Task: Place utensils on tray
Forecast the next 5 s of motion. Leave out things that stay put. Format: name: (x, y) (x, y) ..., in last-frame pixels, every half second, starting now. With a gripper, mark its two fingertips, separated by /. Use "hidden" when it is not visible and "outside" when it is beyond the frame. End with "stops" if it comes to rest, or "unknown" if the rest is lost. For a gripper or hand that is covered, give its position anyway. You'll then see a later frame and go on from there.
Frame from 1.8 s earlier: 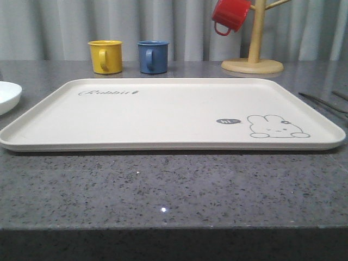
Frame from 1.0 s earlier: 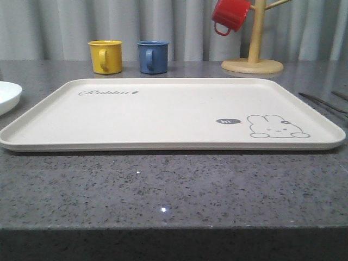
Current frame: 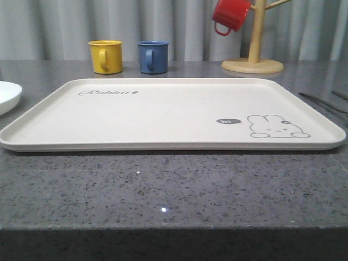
white plate: (7, 97) (7, 97) (7, 97) (7, 97) (7, 97) (7, 97) (7, 97) (4, 90) (20, 26) (68, 59) (103, 103)
robot's left gripper: outside outside outside outside outside outside outside outside (32, 1)/(33, 2) (136, 60)/(136, 60) (138, 97)/(149, 105)

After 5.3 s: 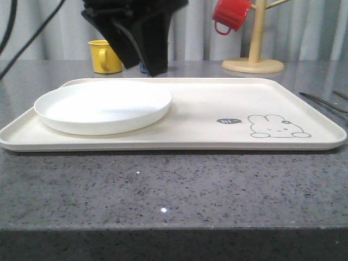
robot's left gripper: (136, 53)/(153, 60) outside outside outside outside stops
robot's right gripper: outside outside outside outside outside outside outside outside outside (336, 86)/outside (336, 107)/(345, 107)

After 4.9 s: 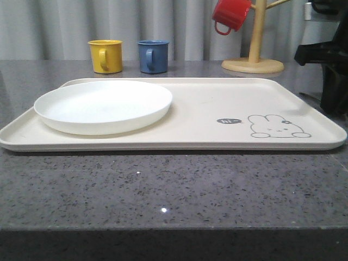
metal fork: (330, 105) (334, 82) (283, 62) (203, 104) (202, 115) stops
pair of metal chopsticks: hidden (341, 96) (341, 96) (341, 96) (341, 96) (341, 96) (341, 96) (341, 96) (342, 95) (345, 76) (301, 71)
robot's right gripper: (332, 107)/outside (347, 85)/outside (265, 41)/(270, 41) (200, 92)/(205, 92) (196, 100)/(206, 101) (204, 49)/(226, 49) (312, 45)/(338, 43) outside outside outside (314, 56)/(324, 57)

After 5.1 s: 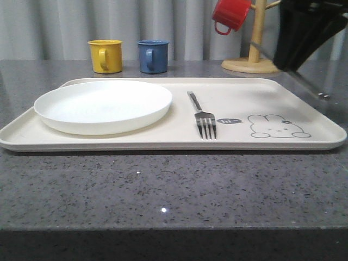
pair of metal chopsticks: (290, 71) (256, 108) (250, 114) stops
metal spoon: hidden hidden hidden hidden hidden hidden hidden (307, 92) (302, 101) (294, 114) (293, 116)
robot's right gripper: (286, 61)/(296, 63) (245, 104)/(254, 106) (244, 88)/(265, 91) outside outside outside outside (303, 65)/(309, 66) (281, 99)/(286, 100) (273, 98)/(292, 101) outside

